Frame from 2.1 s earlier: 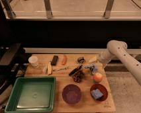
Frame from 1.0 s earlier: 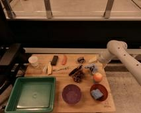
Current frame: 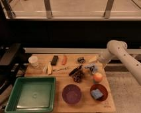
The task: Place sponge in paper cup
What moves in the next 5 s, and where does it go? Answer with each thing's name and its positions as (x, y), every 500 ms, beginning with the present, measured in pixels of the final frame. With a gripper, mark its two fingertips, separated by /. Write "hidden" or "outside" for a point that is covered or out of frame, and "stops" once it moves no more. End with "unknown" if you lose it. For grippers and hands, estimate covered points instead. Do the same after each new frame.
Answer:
blue sponge: (97, 94) (97, 94) (97, 94) (97, 94) (97, 94) (97, 94) (97, 94) (97, 94) (97, 94) (99, 95) (101, 93)
robot's right gripper: (102, 69)/(90, 64) (102, 71)/(89, 67) (107, 77)/(93, 72) (110, 84)/(95, 78) (110, 85)/(94, 80) (106, 88)/(91, 84) (101, 92)/(86, 90) (104, 96)/(89, 92) (101, 96)/(92, 93) (98, 94)/(96, 93) (101, 90)/(100, 90)

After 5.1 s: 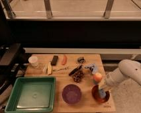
blue sponge: (102, 93) (106, 89) (109, 76) (97, 62) (91, 57) (87, 54) (79, 50) (69, 48) (64, 47) (59, 47) (52, 47)
robot's right gripper: (101, 90)/(101, 89) (106, 86)/(105, 86) (112, 75)/(111, 74) (100, 60)/(99, 60) (91, 56)/(90, 56) (91, 56)/(90, 56) (81, 50)/(80, 50) (68, 48)/(67, 48) (67, 48)/(67, 48) (61, 48)/(61, 48) (54, 49)/(53, 49)

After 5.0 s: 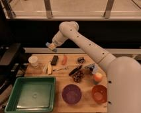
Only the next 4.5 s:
blue sponge: (52, 47) (46, 48) (45, 48) (38, 49) (33, 51) (32, 53) (32, 55) (32, 56) (32, 57) (31, 58)
robot's right gripper: (54, 49)/(53, 49) (49, 49)/(48, 49) (48, 49)/(47, 50) (43, 51)/(42, 51) (36, 52)/(36, 53) (35, 55)/(35, 56) (36, 56)/(36, 58) (37, 54)/(34, 62) (37, 53)/(34, 65) (38, 52)/(34, 63)

